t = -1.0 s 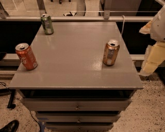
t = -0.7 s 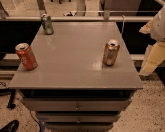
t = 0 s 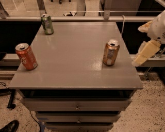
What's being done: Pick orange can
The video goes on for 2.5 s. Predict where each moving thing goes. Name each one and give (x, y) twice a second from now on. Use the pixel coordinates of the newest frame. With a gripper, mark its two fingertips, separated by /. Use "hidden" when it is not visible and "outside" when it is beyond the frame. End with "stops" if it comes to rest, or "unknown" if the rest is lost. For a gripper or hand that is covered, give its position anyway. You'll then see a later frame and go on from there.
orange can: (111, 53) (111, 53) (111, 53) (111, 49) (112, 45) (112, 43)
robot gripper: (133, 64)/(138, 29) (123, 61)/(132, 31) (113, 61)/(125, 36) (111, 55)/(121, 36) (109, 50)/(118, 36) (108, 46)/(115, 37)

